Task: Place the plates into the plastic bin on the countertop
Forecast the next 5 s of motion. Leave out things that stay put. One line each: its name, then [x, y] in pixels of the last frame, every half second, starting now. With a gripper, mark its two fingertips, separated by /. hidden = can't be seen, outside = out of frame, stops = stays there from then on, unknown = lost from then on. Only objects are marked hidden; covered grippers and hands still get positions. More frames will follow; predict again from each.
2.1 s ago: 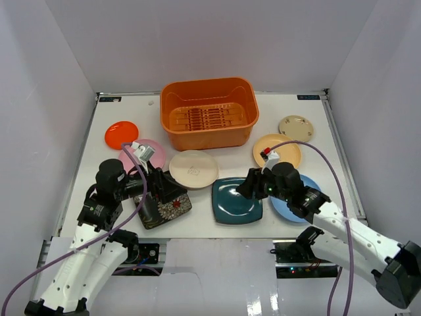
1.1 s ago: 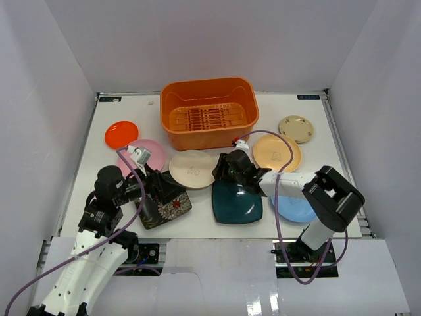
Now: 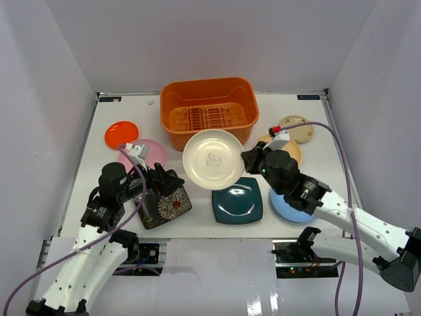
cream round plate: [214, 159] [209, 108] [206, 111] [205, 121] [205, 121] [205, 121] [205, 121] [205, 121] [205, 121] [205, 121] hidden
pink round plate: [143, 159] [143, 159] [143, 159] [143, 159] [143, 159] [142, 156] [136, 138] [155, 101] [191, 86] [208, 103] [209, 115]
yellow round plate: [277, 154] [277, 154] [277, 154] [277, 154] [277, 154] [277, 154] [275, 155] [277, 157] [282, 149] [271, 118] [244, 104]
blue round plate: [297, 198] [297, 198] [297, 198] [297, 198] [297, 198] [297, 198] [297, 199] [298, 204] [300, 209] stops
robot's left gripper: [170, 175]/[184, 180] [174, 182]/[188, 181] [170, 182]/[186, 179] [143, 168]/[158, 158] [115, 176]/[125, 161] [125, 169]/[126, 169] [119, 156]/[119, 156] [121, 111]/[121, 111] [171, 96]/[171, 96] [190, 103]/[190, 103] [184, 109]/[199, 106]
robot's right gripper: [243, 153]/[243, 153] [236, 83]/[236, 83] [226, 106]/[226, 105] [220, 102]/[229, 100] [233, 142]/[241, 140] [251, 169]/[261, 167] [254, 170]/[263, 166] [257, 166]/[257, 166] [262, 150]/[262, 150] [258, 123]/[258, 123] [227, 100]/[227, 100]

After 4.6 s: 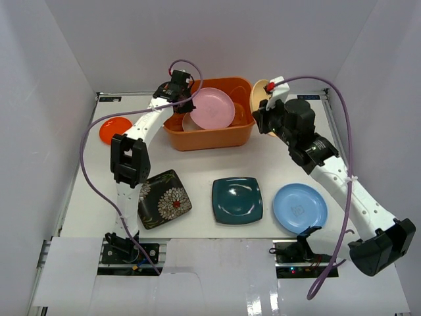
pink round plate: [212, 109] [208, 117] [207, 120] hidden hidden hidden hidden hidden hidden hidden hidden
yellow round plate: [266, 108] [235, 102] [215, 110] [210, 117] [209, 118] [209, 118] [209, 118] [209, 118] [209, 118] hidden hidden
blue round plate: [300, 209] [300, 209] [300, 209] [300, 209] [300, 209] [300, 212] [300, 194] [208, 79] [209, 108] [209, 117] [209, 118]
robot's left gripper: [189, 110]/[189, 110] [184, 102]/[201, 98] [160, 106]/[175, 103] [191, 158]/[204, 158] [252, 187]/[266, 195] [275, 196]/[281, 200] [280, 179]/[280, 179] [176, 75]/[176, 75] [188, 112]/[188, 112] [178, 89]/[195, 85] [106, 153]/[110, 138]
robot's right gripper: [253, 113]/[253, 113] [218, 102]/[218, 102] [194, 109]/[194, 109] [196, 111]/[204, 105] [279, 119]/[279, 119] [301, 141]/[305, 140] [308, 142]/[312, 141] [285, 145]/[290, 144] [271, 152]/[276, 151] [260, 155]/[264, 154] [256, 150]/[261, 150]

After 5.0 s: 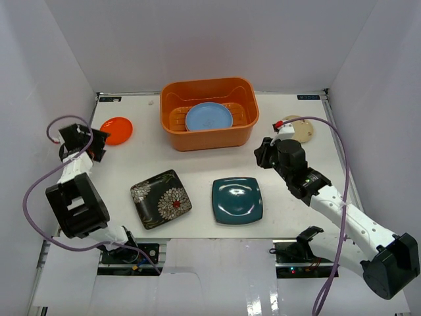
small red-orange plate: [116, 131] [116, 131] [117, 129] [137, 99] [178, 83] [207, 99] [208, 117] [208, 118] [208, 118] hidden hidden
small beige patterned plate: [296, 129] [296, 129] [296, 129] [293, 126] [297, 109] [291, 90] [240, 86] [212, 94] [207, 111] [209, 117] [209, 117]
robot's left gripper: [105, 148]/[109, 133] [110, 152]/[111, 142] [110, 140]/[110, 140] [115, 115]/[115, 115] [180, 89]/[180, 89] [193, 101]/[193, 101] [188, 113]/[201, 106] [163, 88]/[181, 81] [152, 168]/[169, 163] [162, 165]/[178, 165] [161, 145]/[177, 149]
robot's right gripper: [256, 151]/[260, 150] [270, 150]/[275, 151] [297, 150]/[305, 159] [299, 132]/[302, 140] [301, 136]/[301, 136] [305, 105]/[305, 105] [257, 93]/[257, 93] [228, 97]/[228, 97] [213, 111]/[222, 113] [206, 142]/[214, 139] [186, 193]/[196, 190]

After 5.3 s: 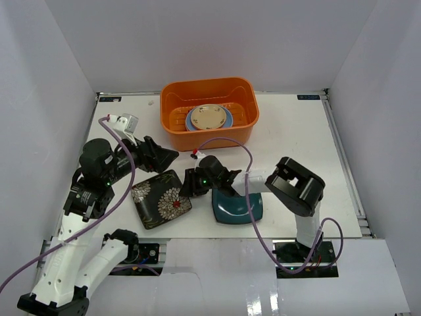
black floral square plate: [161, 199] [170, 203] [195, 104] [206, 99] [210, 109] [209, 113] stops
teal square plate: [237, 201] [237, 201] [237, 201] [237, 201] [237, 201] [237, 201] [240, 201] [234, 206] [230, 208] [229, 201] [229, 171]
robot's left gripper: [162, 147]/[178, 152] [158, 142]/[176, 148] [159, 147]/[176, 155] [184, 199]/[197, 195] [198, 208]/[212, 205] [212, 200]/[223, 198] [218, 198]/[218, 198] [213, 201]/[213, 201] [209, 204]/[210, 204] [207, 199]/[207, 199] [207, 181]/[207, 181]
robot's right gripper: [179, 194]/[186, 192] [185, 192]/[185, 192] [214, 107]/[214, 107] [225, 99]/[225, 99] [228, 108]/[228, 108] [219, 107]/[234, 111] [225, 102]/[241, 103] [236, 158]/[248, 154] [246, 184]/[258, 181] [247, 196]/[259, 195] [246, 188]/[246, 188]

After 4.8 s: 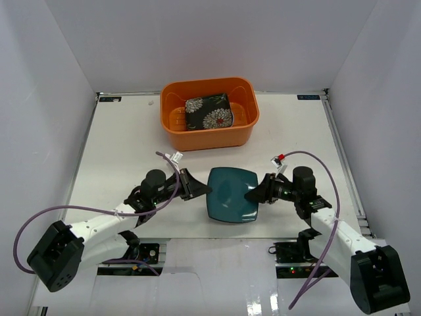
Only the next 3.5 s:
teal square plate: [232, 195] [221, 117] [211, 88] [207, 88] [206, 103] [208, 109] stops
robot's left gripper: [211, 189]/[211, 188] [193, 113]/[210, 114] [159, 127]/[181, 129] [157, 139]/[179, 141] [161, 144]/[183, 146] [162, 146]/[184, 149] [161, 149]/[182, 152] [151, 140]/[174, 144]
robot's right gripper: [245, 194]/[248, 194] [241, 114]/[241, 114] [226, 71]/[226, 71] [223, 82]/[223, 82] [219, 96]/[219, 96] [219, 101]/[224, 104] [222, 94]/[238, 99] [226, 93]/[245, 90]

